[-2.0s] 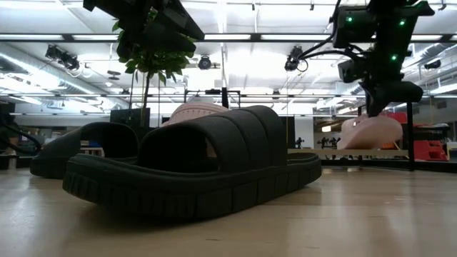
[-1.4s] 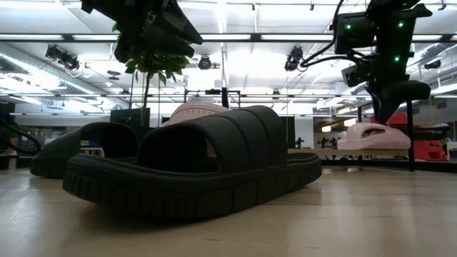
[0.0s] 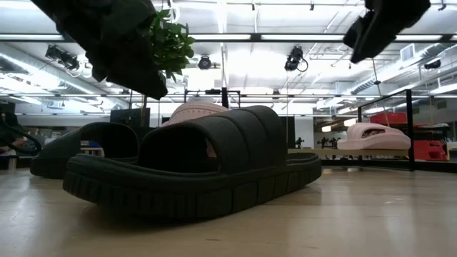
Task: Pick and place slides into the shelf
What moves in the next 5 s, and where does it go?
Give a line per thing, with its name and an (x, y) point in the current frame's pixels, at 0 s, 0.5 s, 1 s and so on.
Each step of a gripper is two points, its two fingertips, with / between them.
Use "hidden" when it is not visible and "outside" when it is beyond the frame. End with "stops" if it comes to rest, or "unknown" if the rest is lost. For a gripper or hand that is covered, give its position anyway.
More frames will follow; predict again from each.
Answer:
robot's left gripper: (160, 97)/(165, 93) (163, 101)/(167, 100) (180, 103)/(186, 99) (185, 106)/(191, 101) stops
robot's right gripper: (359, 54)/(351, 62) (324, 70)/(317, 75) (318, 90)/(310, 91) (320, 90)/(312, 92) (309, 61)/(296, 63) (272, 116)/(247, 96) (249, 138)/(226, 111) (235, 138)/(218, 111) (229, 138)/(213, 114) (236, 145)/(216, 123) (227, 141)/(212, 124)

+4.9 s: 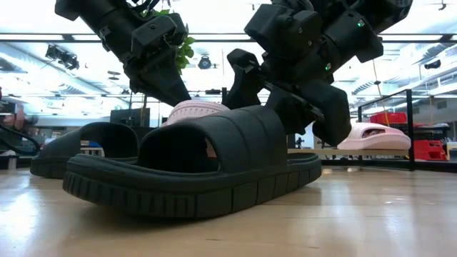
pink slide sandal: (200, 136) (217, 122) (228, 114) hidden hidden hidden hidden hidden hidden hidden hidden
robot's left gripper: (184, 108)/(189, 102) (184, 107)/(189, 102) (183, 109)/(187, 105) (196, 80)/(199, 77) outside outside outside outside outside outside outside
robot's right gripper: (228, 143)/(211, 123) (225, 136)/(222, 133) (271, 30)/(269, 29) outside outside outside outside outside outside outside outside

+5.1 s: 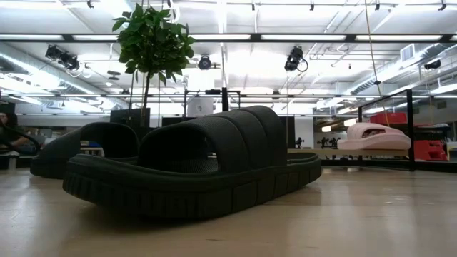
pink slide sandal: hidden hidden (312, 13) (311, 35) (310, 71) (310, 99) (315, 96) (315, 96) (322, 99) (323, 100) (318, 102)
robot's left gripper: outside outside outside (295, 32)/(297, 33) (297, 86)/(298, 88) (309, 83)/(310, 86) (318, 72)/(319, 75) (311, 81)/(312, 84) (319, 78)/(321, 81) (318, 78)/(320, 80) (314, 81)/(315, 83)
robot's right gripper: outside outside/(401, 6) (445, 35)/(415, 45) outside outside outside outside outside/(438, 33) (378, 49)/(366, 39) (345, 49)/(334, 42) (338, 62)/(326, 57)

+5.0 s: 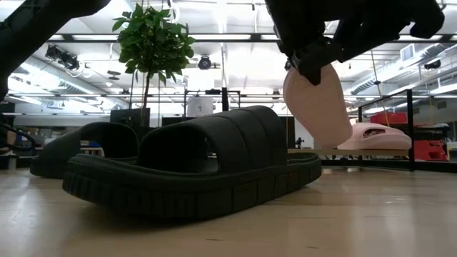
pink slide sandal: (318, 102) (319, 95) (319, 94) (321, 96) (318, 95) (316, 88) (318, 86) (319, 88) (320, 90) (320, 95) (319, 103)
robot's left gripper: (314, 81)/(315, 83) (315, 67)/(317, 69) (318, 66)/(319, 68) (320, 62)/(322, 64) (311, 58)/(316, 65) (288, 28)/(291, 35) outside outside outside outside (172, 21)/(181, 21)
robot's right gripper: (338, 62)/(326, 57) (330, 60)/(320, 56) (327, 59)/(318, 55) (323, 59)/(321, 58) (322, 59)/(320, 59) (323, 56)/(322, 56) (308, 40)/(307, 39) (314, 56)/(313, 55) (334, 56)/(334, 55) (332, 62)/(332, 61) (329, 78)/(329, 77)

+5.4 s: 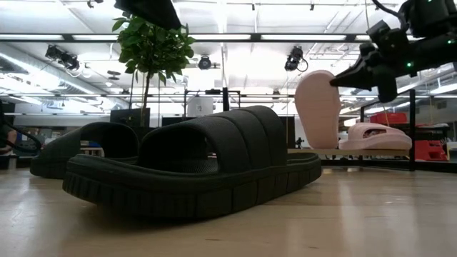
pink slide sandal: (318, 109) (320, 114) (321, 123) (327, 128) (332, 132) (334, 131) (332, 136) stops
robot's left gripper: (171, 29)/(179, 28) (172, 29)/(180, 28) (172, 29)/(180, 28) (171, 27)/(179, 26) (170, 26)/(178, 26) (170, 26)/(178, 25) (168, 21)/(175, 20) (167, 21)/(175, 20) (167, 26)/(174, 25) (147, 54)/(152, 53) (135, 117)/(140, 116)
robot's right gripper: (329, 83)/(329, 82) (332, 93)/(332, 93) (336, 111)/(336, 111) (342, 125)/(343, 125) (352, 131)/(353, 132) (357, 126)/(358, 128) (362, 139)/(366, 143) (337, 90)/(339, 96) (306, 102)/(306, 105) (324, 95)/(319, 104) (317, 68)/(306, 85)

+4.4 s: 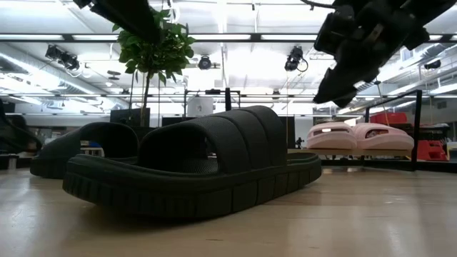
black slide sandal: (196, 167) (196, 167) (196, 167) (196, 166) (196, 167) (196, 167) (196, 167) (191, 168) (184, 168) (199, 148) (244, 101)
robot's left gripper: (153, 43)/(158, 41) (137, 112)/(143, 111) (141, 91)/(147, 85) (132, 67)/(135, 59) (134, 66)/(137, 58) (133, 67)/(137, 59) (136, 64)/(138, 56) stops
robot's right gripper: (318, 95)/(313, 102) (324, 86)/(314, 101) (319, 49)/(298, 81) (288, 83)/(264, 105) (284, 91)/(268, 106) (280, 94)/(269, 112) (281, 86)/(274, 111) (257, 115)/(254, 141) (236, 120)/(238, 148) (232, 133)/(232, 135) (281, 86)/(280, 88)

